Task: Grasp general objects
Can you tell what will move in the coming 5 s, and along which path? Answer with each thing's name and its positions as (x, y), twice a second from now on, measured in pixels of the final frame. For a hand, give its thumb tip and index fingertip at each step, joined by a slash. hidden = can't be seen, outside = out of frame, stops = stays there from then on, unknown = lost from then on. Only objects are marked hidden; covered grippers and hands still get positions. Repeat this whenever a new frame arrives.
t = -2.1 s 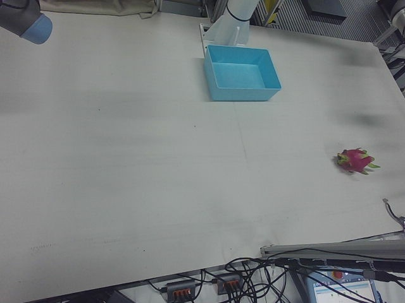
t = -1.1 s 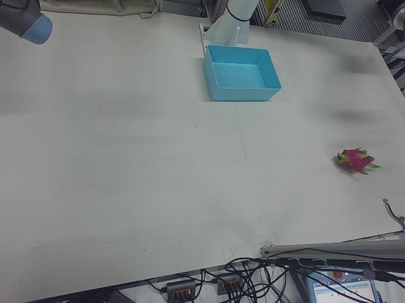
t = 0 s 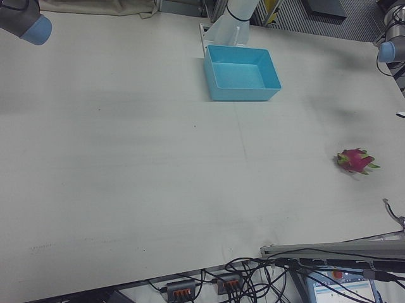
white five-fingered robot hand: (396, 114)/(404, 153) (368, 115)/(387, 156) (351, 117)/(374, 159) (338, 119)/(361, 161) (330, 121)/(354, 164) (338, 126)/(367, 164) (346, 131)/(381, 165) (346, 136)/(378, 169) (339, 141)/(366, 176) (338, 145)/(360, 178) (339, 148)/(358, 177)

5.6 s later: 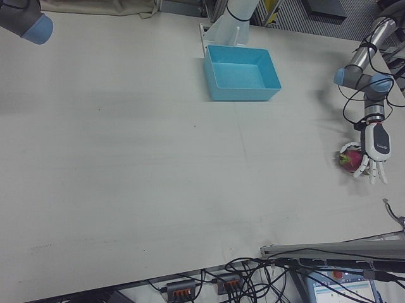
pink dragon fruit: (356, 161) (356, 161) (357, 160) (357, 158) (355, 151) (353, 144) (354, 145) stops
white five-fingered robot hand: (340, 152)/(354, 176) (342, 153)/(353, 175) (344, 155)/(353, 173) (346, 155)/(353, 170) (354, 149)/(359, 164) (361, 144)/(365, 157) (353, 135)/(374, 161) (346, 129)/(375, 164) (346, 128)/(371, 163) (346, 128)/(368, 162) (345, 129)/(365, 161)

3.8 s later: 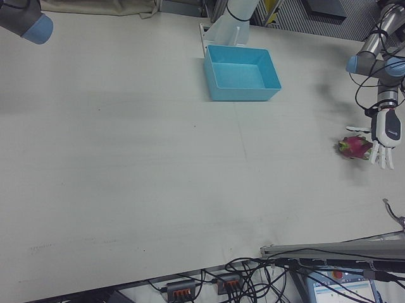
pink dragon fruit: (356, 147) (356, 147) (356, 147) (356, 147) (356, 147) (356, 147) (356, 146) (356, 146) (356, 145) (358, 143) (360, 137)
white five-fingered robot hand: (346, 128)/(372, 163) (346, 128)/(369, 163) (345, 129)/(366, 162) (345, 129)/(363, 161) (343, 130)/(360, 163) (342, 131)/(357, 164) (343, 133)/(355, 163) (344, 135)/(353, 160) (345, 137)/(350, 158) (347, 137)/(352, 156) (351, 130)/(358, 149)

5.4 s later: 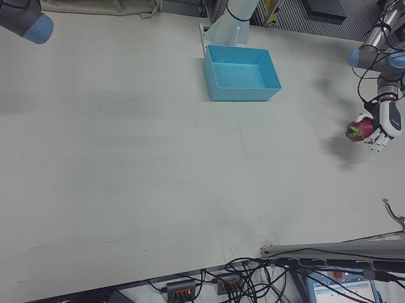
pink dragon fruit: (363, 129) (391, 112) (388, 100) (386, 88) (363, 69) (336, 53) (322, 48) (307, 43) (291, 36) (273, 25) (265, 31)
grey reacher claw tool: (401, 219) (401, 219) (401, 219) (401, 219) (401, 219) (401, 219) (401, 218) (400, 218) (401, 216) (402, 213) (394, 213)
white five-fingered robot hand: (355, 122)/(364, 141) (394, 98)/(386, 125) (394, 86)/(381, 111) (395, 73)/(376, 98) (372, 55)/(350, 78) (344, 40)/(321, 61) (329, 36)/(307, 54) (315, 31)/(292, 48) (298, 23)/(276, 40) (280, 12)/(257, 29) (279, 8)/(252, 32)

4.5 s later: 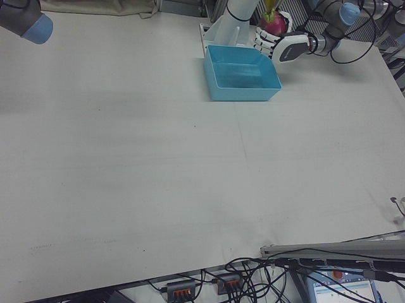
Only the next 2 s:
pink dragon fruit: (273, 25) (265, 31) (257, 37) (251, 47) (252, 68)
grey reacher claw tool: (402, 213) (395, 213) (387, 212) (381, 211) (381, 211)
white five-fingered robot hand: (280, 12)/(258, 29) (279, 8)/(252, 32) (277, 4)/(246, 34) (277, 2)/(242, 37) (280, 4)/(245, 37)

